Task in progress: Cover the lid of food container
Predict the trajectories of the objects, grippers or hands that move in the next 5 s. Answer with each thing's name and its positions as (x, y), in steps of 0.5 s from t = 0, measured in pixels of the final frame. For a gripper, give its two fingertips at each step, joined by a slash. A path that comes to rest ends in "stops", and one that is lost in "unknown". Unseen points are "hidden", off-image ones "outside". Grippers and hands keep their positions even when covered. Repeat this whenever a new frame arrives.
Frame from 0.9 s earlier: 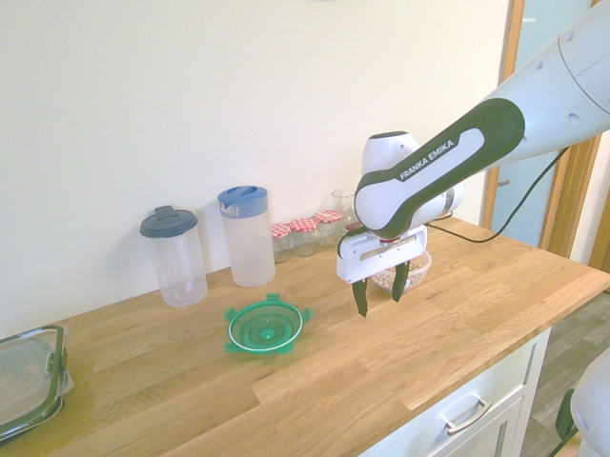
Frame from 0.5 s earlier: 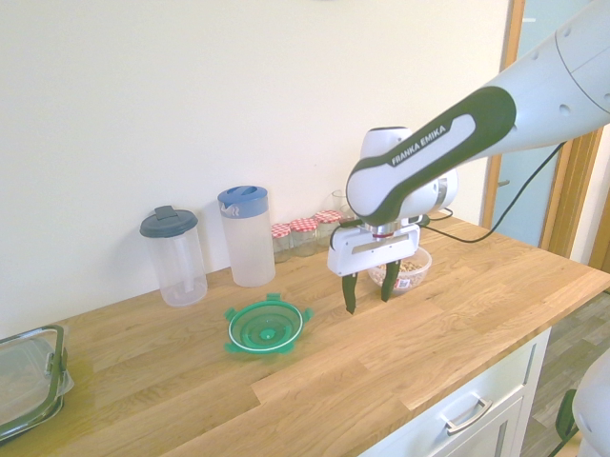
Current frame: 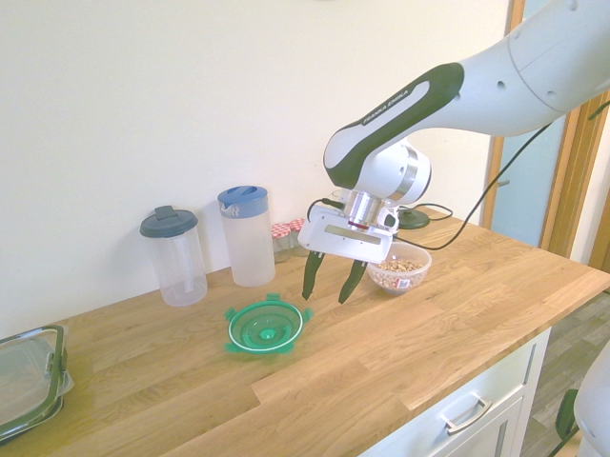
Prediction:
round green lid: (267, 327) (267, 327) (265, 328) (263, 328) (262, 328) (259, 330) (267, 319) (280, 300) (338, 259) (396, 202) (420, 188)
robot gripper: (306, 300)/(341, 304) (284, 301)/(316, 307) (270, 311)/(301, 313) (258, 315)/(292, 319) (257, 317)/(289, 321) (267, 325)/(289, 323) (281, 315)/(296, 309) (296, 294)/(307, 287) (350, 248)/(357, 242) (402, 188)/(406, 183) (422, 173)/(425, 169)

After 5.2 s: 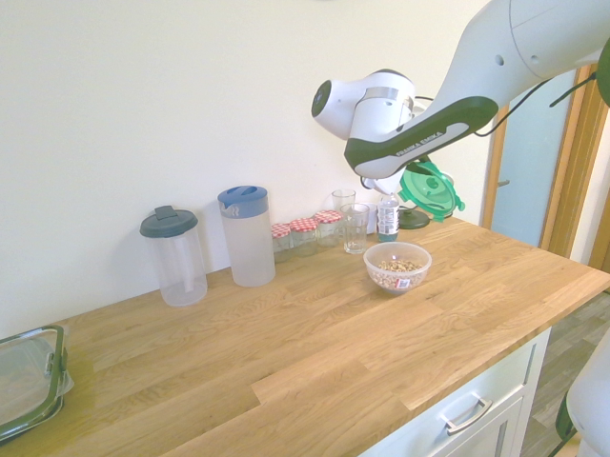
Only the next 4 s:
round green lid: (428, 189) (422, 203) (416, 217) (412, 228) (408, 233) (405, 236) (401, 240) (398, 247) (394, 255)
robot gripper: (428, 175)/(431, 171) (420, 191)/(423, 187) (413, 207)/(415, 202) (407, 219)/(409, 213) (403, 225)/(405, 219) (398, 230)/(400, 223) (393, 234)/(395, 227) (376, 248)/(387, 233) (355, 266)/(377, 239)

